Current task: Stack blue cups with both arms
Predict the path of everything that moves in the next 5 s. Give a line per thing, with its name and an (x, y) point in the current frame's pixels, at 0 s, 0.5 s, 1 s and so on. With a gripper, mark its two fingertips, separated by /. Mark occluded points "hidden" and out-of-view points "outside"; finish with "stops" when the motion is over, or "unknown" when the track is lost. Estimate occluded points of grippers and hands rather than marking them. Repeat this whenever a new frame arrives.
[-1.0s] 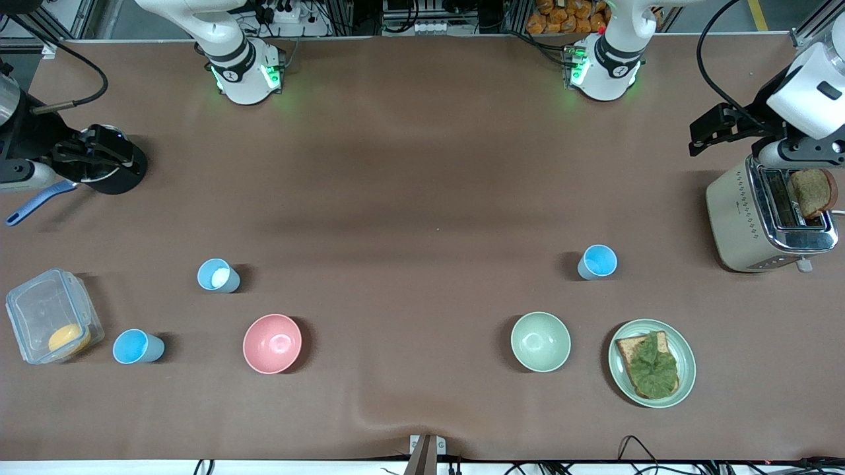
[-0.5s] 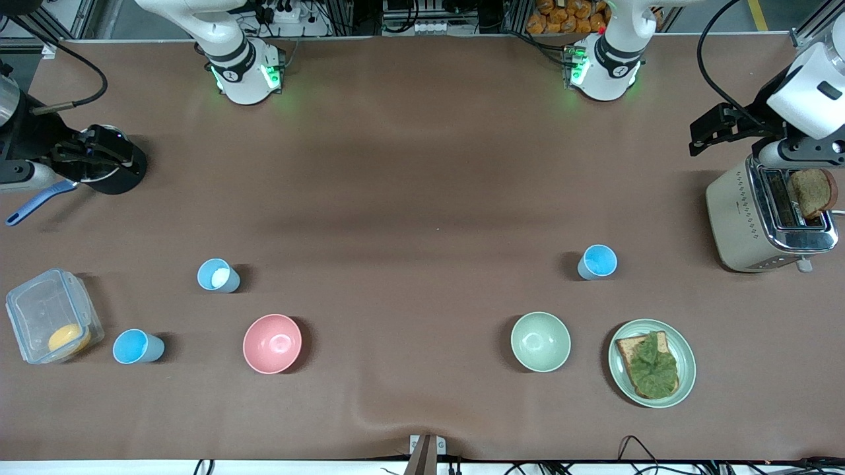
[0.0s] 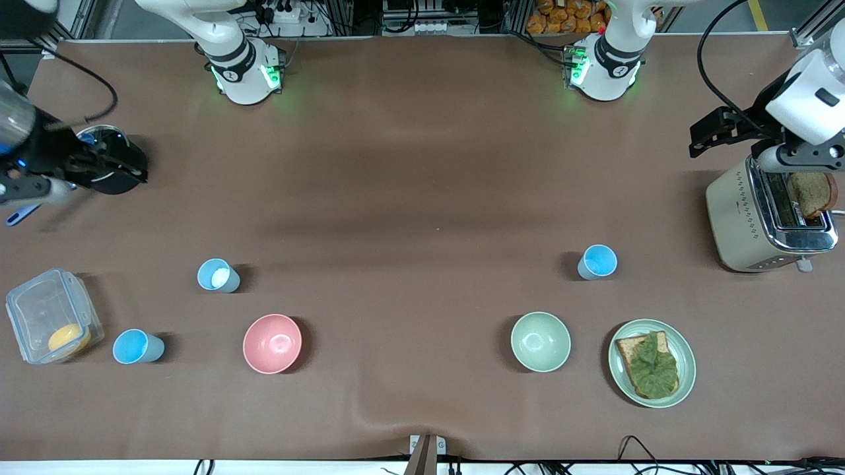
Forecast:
blue cup: (597, 263) (597, 263) (597, 263) (597, 263) (597, 263) (597, 263) (597, 263) (599, 263) (600, 262) (582, 247) (558, 232)
robot's left gripper: (693, 153)/(750, 154) (675, 171)/(727, 171) (652, 205)/(697, 204) (628, 224)/(667, 222) (613, 253)/(650, 252) (601, 269)/(637, 268) (595, 267)/(627, 266) (606, 268)/(613, 268) (619, 264)/(620, 264) (596, 248)/(598, 248) (575, 232)/(576, 232)
robot's right gripper: (95, 185)/(146, 179) (133, 225)/(179, 219) (190, 266)/(229, 261) (215, 273)/(249, 269) (231, 274)/(245, 272) (236, 275)/(238, 275) (281, 253)/(283, 253) (373, 221)/(375, 221) (425, 216)/(426, 217) (429, 218)/(434, 219) (416, 218)/(446, 226)

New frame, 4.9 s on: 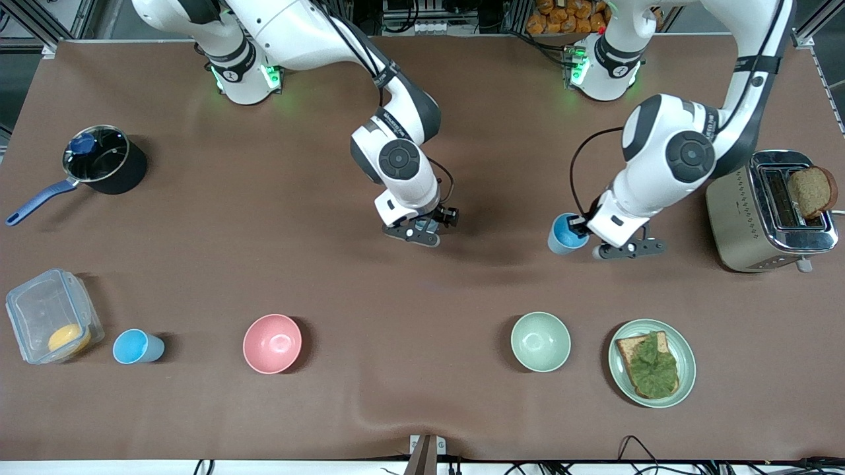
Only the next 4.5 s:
blue cup: (568, 234) (521, 224) (466, 215) (426, 210) stops
robot's left gripper: (580, 234)/(582, 234) (546, 223)/(548, 223) (471, 211)/(472, 211) (435, 203)/(436, 202) (434, 203)/(437, 202) (434, 214)/(465, 208) (519, 229)/(562, 217) (609, 209)/(658, 197) (680, 187)/(731, 173) (706, 181)/(760, 171)
robot's right gripper: (421, 217)/(446, 223) (365, 233)/(403, 241) (250, 256)/(291, 253) (154, 224)/(202, 217) (127, 227)/(178, 222) (98, 232)/(147, 221) (100, 201)/(152, 193) stops

